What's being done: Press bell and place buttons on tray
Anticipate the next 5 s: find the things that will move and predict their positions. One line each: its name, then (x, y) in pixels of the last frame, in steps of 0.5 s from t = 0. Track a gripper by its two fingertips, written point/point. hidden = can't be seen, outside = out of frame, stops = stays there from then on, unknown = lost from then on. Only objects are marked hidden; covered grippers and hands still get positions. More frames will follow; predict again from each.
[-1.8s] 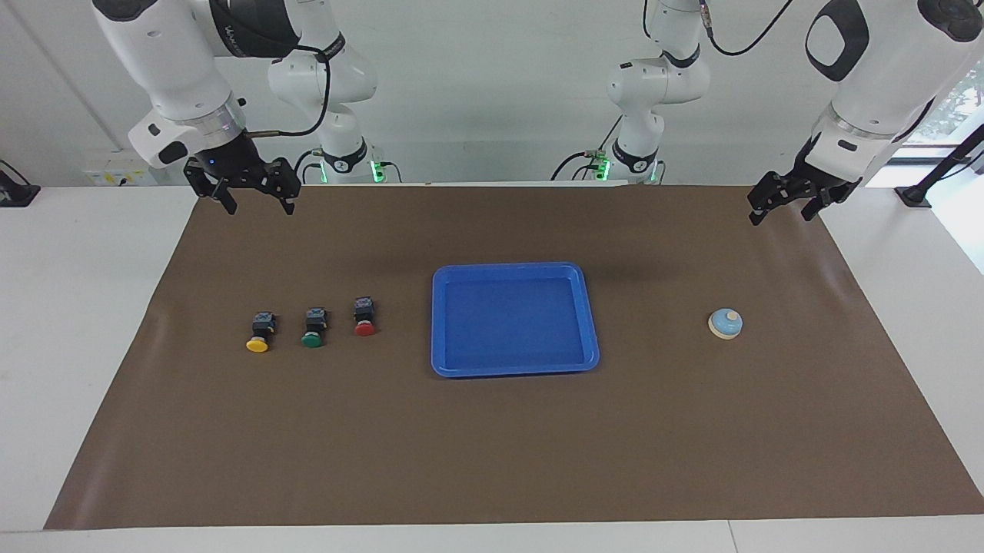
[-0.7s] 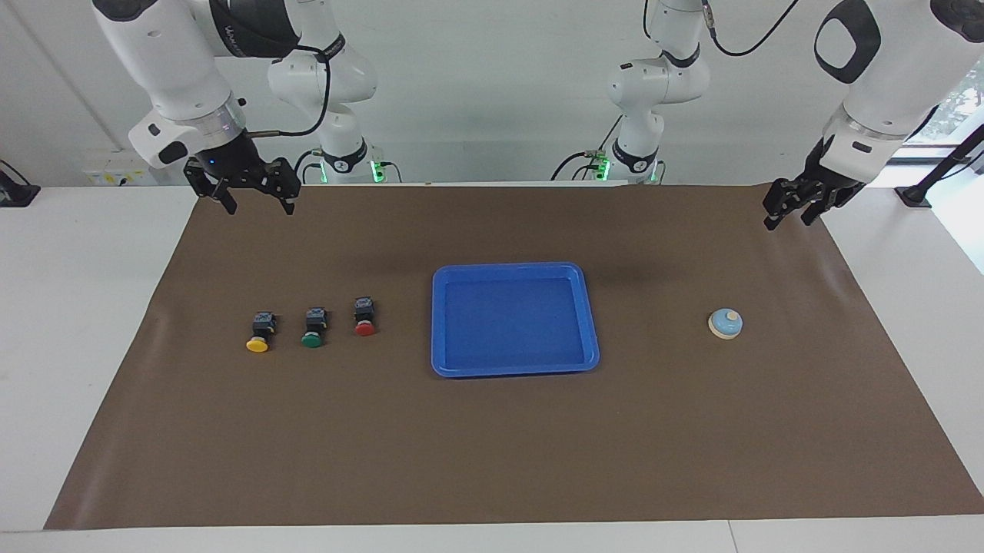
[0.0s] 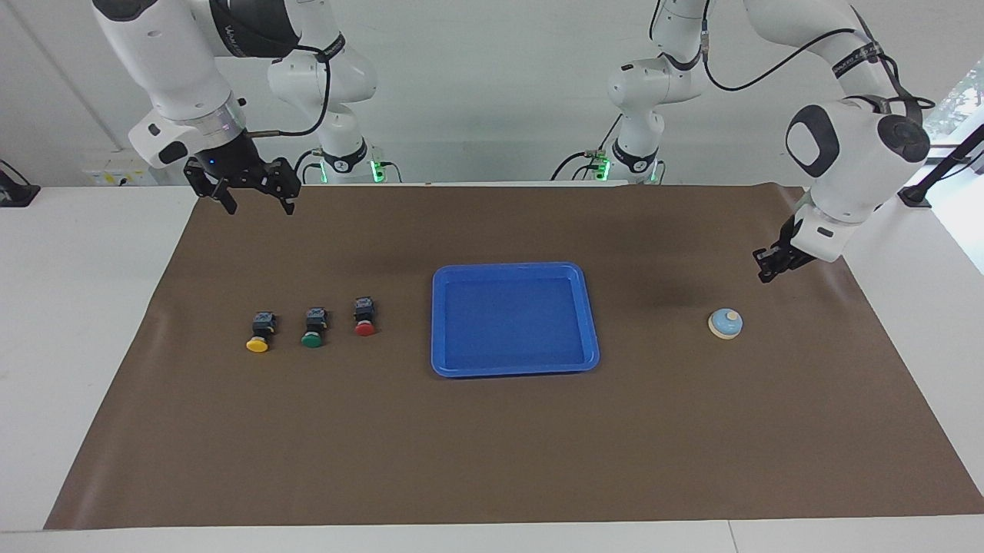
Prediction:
robot's left gripper: (764, 284)/(764, 284) (746, 301)/(746, 301) (742, 313)/(742, 313) (738, 313)/(739, 313) (748, 281)/(759, 280) (744, 248)/(789, 243) (743, 230)/(787, 226) (740, 229)/(785, 225) (736, 229)/(780, 225) (735, 222)/(780, 219) (731, 221)/(777, 218)
robot's right gripper: (235, 209)/(288, 210) (235, 209)/(288, 210) (235, 209)/(288, 210) (235, 209)/(288, 210) (234, 209)/(288, 210) (234, 209)/(288, 210) (234, 209)/(288, 210) (225, 209)/(279, 211) (225, 209)/(279, 211) (217, 230)/(270, 230) (207, 294)/(254, 295)

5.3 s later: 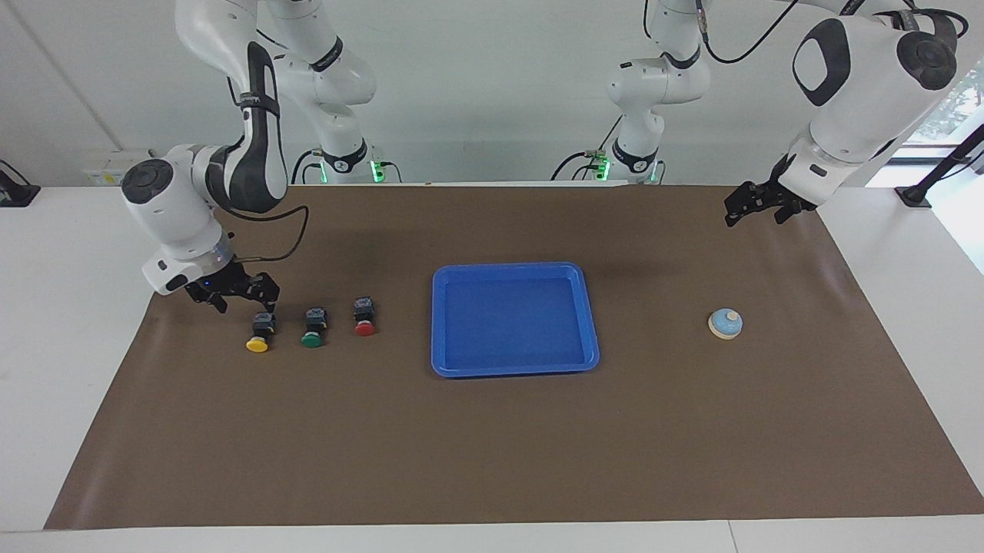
yellow push button: (260, 332) (260, 332) (260, 332) (285, 334) (371, 320) (437, 314) (463, 313) stops
robot's right gripper: (224, 309)/(268, 309) (236, 322)/(279, 319) (251, 329)/(271, 328) (264, 332)/(284, 329) (387, 308)/(406, 308) (452, 301)/(470, 302) (460, 307)/(477, 309) (451, 306)/(479, 308) (395, 305)/(438, 304) (308, 318)/(352, 311) (300, 319)/(342, 313)

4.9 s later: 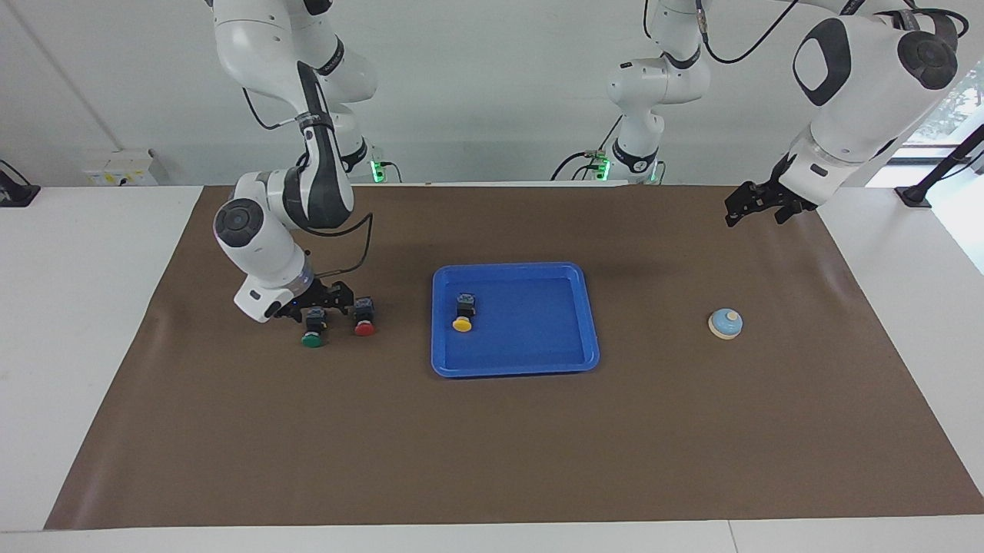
green push button: (314, 327) (314, 327) (314, 329) (369, 320) (482, 303) (498, 315) (500, 313) (503, 312) stops
robot's right gripper: (301, 319)/(343, 312) (291, 320)/(332, 314) (306, 322)/(324, 320) (356, 313)/(375, 310) (484, 297)/(503, 295) (488, 310)/(506, 309) (489, 309)/(507, 308) (497, 302)/(514, 301) (463, 298)/(505, 296) (342, 303)/(386, 296) (334, 307)/(375, 299)

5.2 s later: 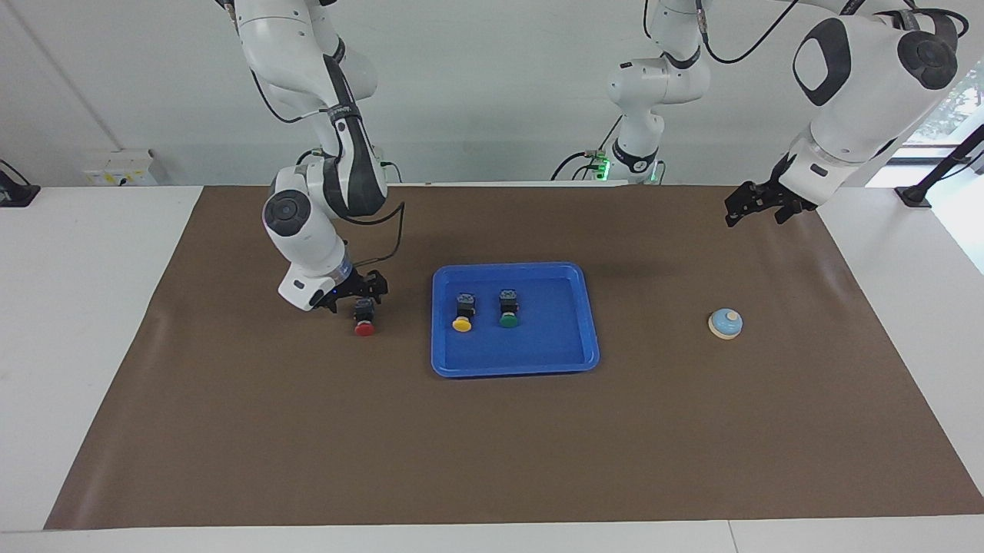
red push button: (364, 316) (364, 316) (367, 316) (437, 295) (510, 294) (548, 304) (557, 304) stops
robot's right gripper: (336, 309)/(376, 301) (344, 313)/(381, 305) (358, 312)/(375, 308) (425, 290)/(444, 286) (515, 293)/(534, 290) (541, 298)/(559, 296) (545, 298)/(564, 296) (528, 292)/(571, 288) (421, 269)/(472, 265) (314, 235)/(369, 229) (262, 231)/(315, 230)

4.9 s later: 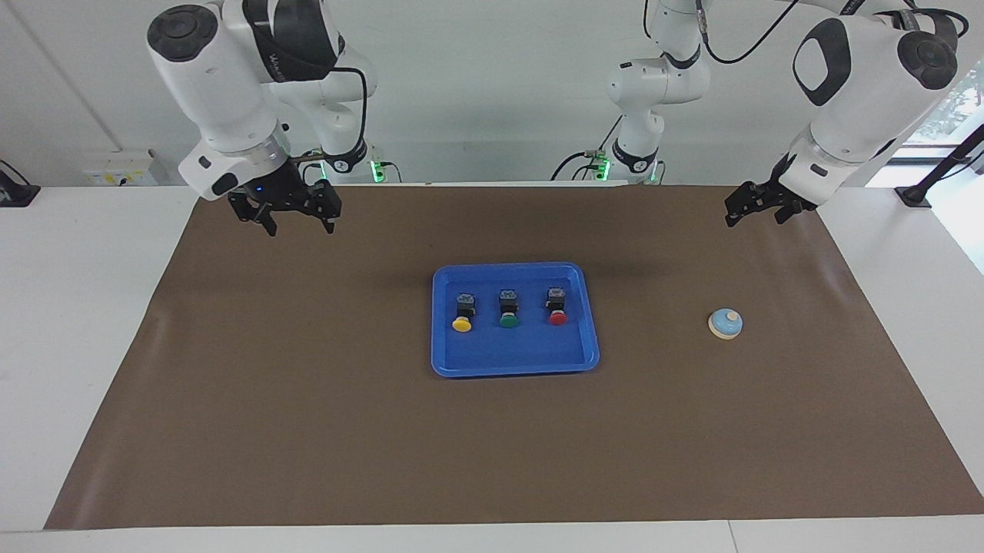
robot's left gripper: (735, 220)/(780, 217) (735, 220)/(780, 217) (735, 220)/(780, 217) (735, 220)/(780, 217) (735, 220)/(780, 217) (736, 222)/(782, 219) (752, 246)/(790, 242) (765, 273)/(766, 273) (765, 302)/(765, 302) (743, 312)/(744, 312) (736, 316)/(736, 315)
robot's right gripper: (273, 231)/(326, 229) (243, 223)/(296, 223) (230, 221)/(284, 224) (227, 219)/(280, 222) stops

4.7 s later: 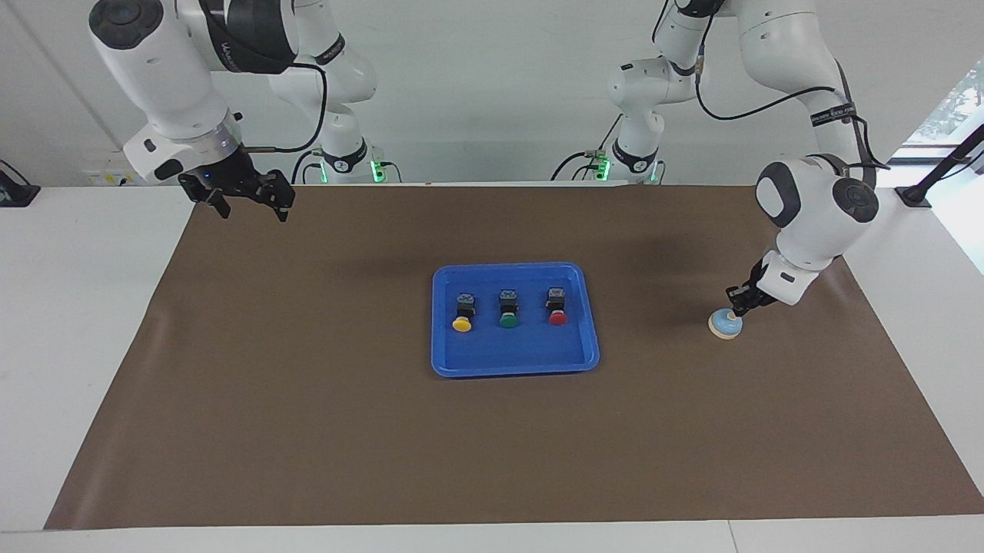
robot's left gripper: (739, 313)/(740, 313) (736, 315)/(737, 315) (758, 291)/(761, 291) (743, 256)/(782, 251) (734, 239)/(777, 235) (725, 238)/(769, 234) (730, 238)/(773, 234) (732, 238)/(776, 234) (746, 226)/(793, 223) (750, 220)/(798, 216) (750, 214)/(797, 210)

